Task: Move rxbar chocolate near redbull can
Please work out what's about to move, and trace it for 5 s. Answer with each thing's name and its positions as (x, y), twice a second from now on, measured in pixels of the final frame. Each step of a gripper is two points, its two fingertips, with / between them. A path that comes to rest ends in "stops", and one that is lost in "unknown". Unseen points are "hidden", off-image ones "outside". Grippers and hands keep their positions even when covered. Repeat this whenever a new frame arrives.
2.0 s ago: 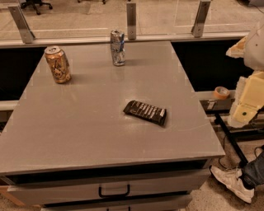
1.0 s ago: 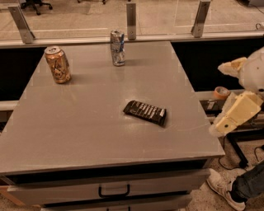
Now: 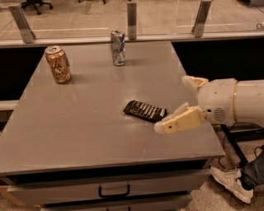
robot gripper: (156, 128)/(184, 79) (152, 130)/(180, 81) (147, 131)/(176, 83) (145, 133)/(174, 85) (148, 133)/(174, 86) (146, 134)/(172, 88) (145, 134)/(170, 89) (143, 132)/(162, 95) (142, 126)/(155, 100) (143, 122)/(151, 105) (143, 121)/(150, 106)

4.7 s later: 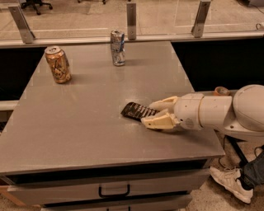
black rxbar chocolate bar: (143, 115) (144, 110) (146, 95) (146, 93) (146, 85) (147, 76) (145, 68) (143, 66) (139, 63) (141, 68) (141, 69)
robot gripper: (143, 121)/(150, 106) (143, 116)/(150, 102) (144, 100)/(152, 87) (143, 98)/(151, 85) (144, 90)/(152, 77) (144, 81)/(153, 69) (143, 73)/(151, 61) (141, 71)/(149, 59) (137, 67)/(146, 56) (134, 73)/(154, 48) (132, 80)/(162, 43)

